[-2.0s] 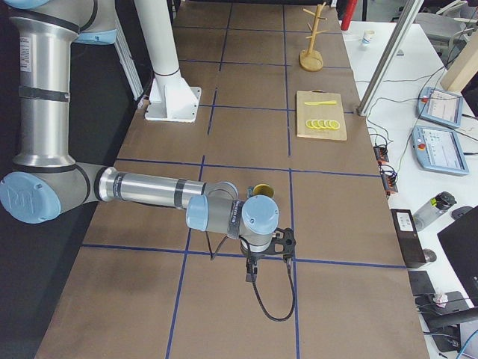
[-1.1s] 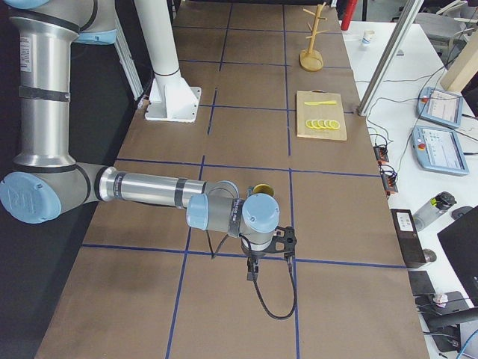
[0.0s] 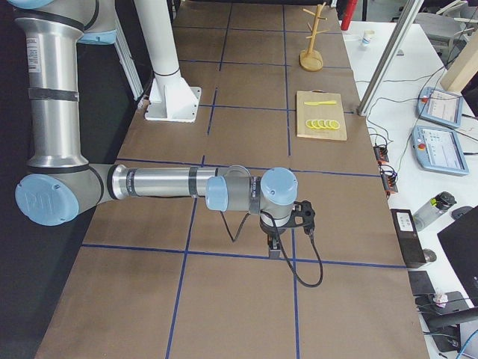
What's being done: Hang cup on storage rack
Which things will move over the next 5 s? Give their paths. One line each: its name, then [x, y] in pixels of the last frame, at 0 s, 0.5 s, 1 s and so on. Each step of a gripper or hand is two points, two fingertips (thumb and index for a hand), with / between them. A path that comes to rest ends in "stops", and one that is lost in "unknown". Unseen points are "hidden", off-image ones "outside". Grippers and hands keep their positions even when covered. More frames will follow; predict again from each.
blue cup with yellow interior: hidden hidden [262, 199] [262, 199] [262, 199] [263, 194] [266, 184] [265, 163] [262, 133] [258, 102] [256, 96]
robot's right gripper: [270, 227]/[272, 254] [272, 192]/[273, 215] [265, 187]/[265, 207] [268, 193]/[268, 214] [265, 193]/[265, 213] [263, 199]/[264, 210] [263, 197]/[263, 197] [273, 160]/[273, 161] [267, 122]/[267, 123] [253, 101]/[252, 102] [252, 94]/[252, 94]

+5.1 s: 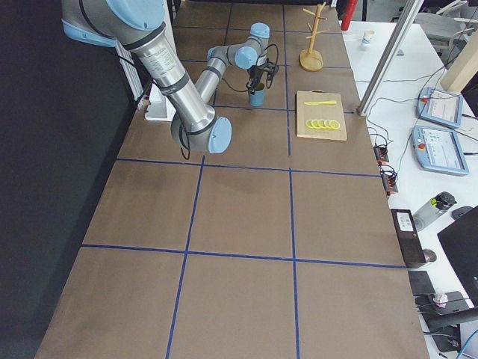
robot's left gripper: outside outside outside outside outside [271, 6]/[265, 9] [275, 26]/[265, 30] [268, 53]/[257, 57] [267, 74]/[255, 78] [262, 82]/[249, 86] [256, 88]/[243, 92]
robot's right gripper: [253, 94]/[252, 94] [254, 95]/[253, 95] [255, 92]/[252, 96] [260, 80]/[252, 90] [267, 76]/[258, 88] [274, 82]/[266, 95] [279, 92]/[272, 106] [284, 106]/[279, 121] [285, 118]/[283, 134] [287, 126]/[286, 142] [287, 128]/[286, 144]

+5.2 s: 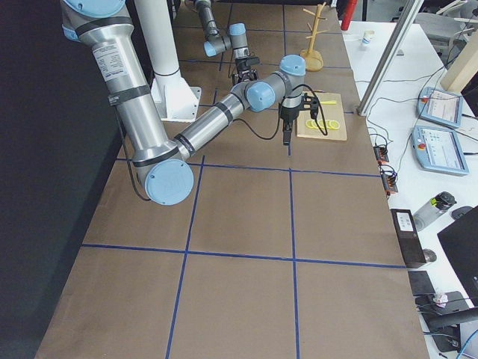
blue cup with yellow interior: hidden hidden hidden hidden [274, 74] [281, 67] [296, 53] [311, 39] [320, 31] [328, 22] [332, 19]
robot's left gripper: [254, 91]/[241, 95] [258, 91]/[245, 96] [259, 93]/[252, 96] [256, 93]/[253, 94] [258, 83]/[256, 84] [277, 64]/[276, 65] [292, 51]/[292, 51] [299, 41]/[301, 41] [310, 37]/[312, 36] [321, 27]/[324, 24] [323, 22]/[325, 19]
robot's right gripper: [287, 129]/[286, 145] [286, 130]/[286, 146] [286, 130]/[285, 146] [286, 129]/[285, 145] [285, 131]/[284, 148] [283, 154]/[287, 173] [273, 186]/[281, 208] [266, 209]/[274, 234] [268, 206]/[276, 231] [270, 201]/[278, 225] [271, 197]/[280, 221]

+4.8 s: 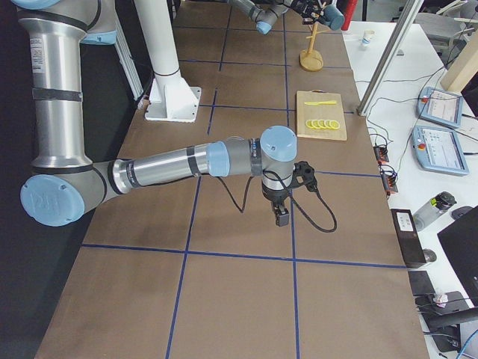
blue cup with yellow interior: [333, 17] [332, 22] [331, 23] [332, 22] [333, 21] [333, 19] [328, 20] [326, 20] [324, 21] stops
robot's left gripper: [323, 22]/[325, 18] [322, 27]/[323, 23] [324, 27]/[325, 23] [325, 25]/[326, 21] [327, 22]/[329, 18] [326, 22]/[328, 18] [322, 22]/[324, 18] [320, 22]/[321, 18] [317, 23]/[318, 19] [315, 22]/[316, 19] [313, 24]/[315, 19]

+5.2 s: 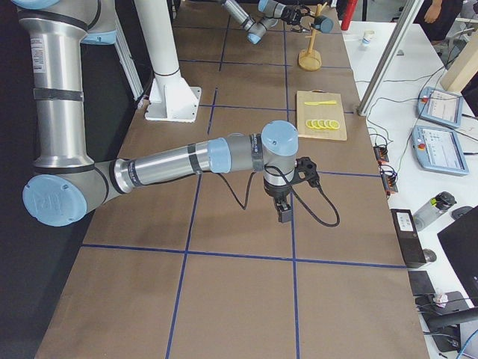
human hand: [425, 18]/[427, 22] [439, 10]/[442, 14] [445, 6]/[447, 10] [444, 5]/[446, 8] [443, 5]/[445, 9] [439, 9]/[442, 13] [434, 6]/[437, 10] [429, 2]/[432, 6] [423, 8]/[424, 12] outside outside
robot's left gripper: [311, 27]/[315, 18] [306, 30]/[313, 13] [295, 22]/[303, 6] [289, 16]/outside [282, 11]/[290, 0] [278, 7]/[283, 6] outside/[279, 3] outside/[271, 2] outside/[264, 0] stops
robot's right gripper: [273, 195]/[282, 219] [272, 196]/[282, 219] [272, 196]/[281, 220] [271, 197]/[280, 221] [271, 198]/[280, 222] [271, 198]/[280, 222] [271, 198]/[280, 222] [270, 200]/[278, 224] [268, 206]/[276, 231] [264, 218]/[269, 244] [252, 240]/[252, 268]

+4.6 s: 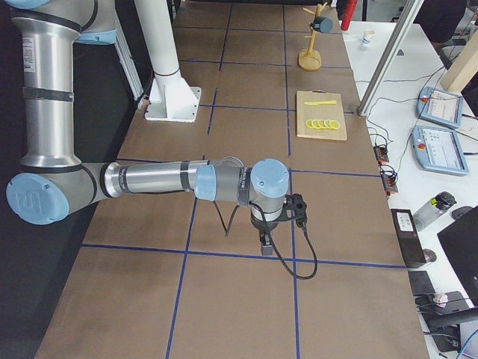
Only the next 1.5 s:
robot's right gripper: [261, 222]/[265, 249] [250, 243]/[250, 272] stops

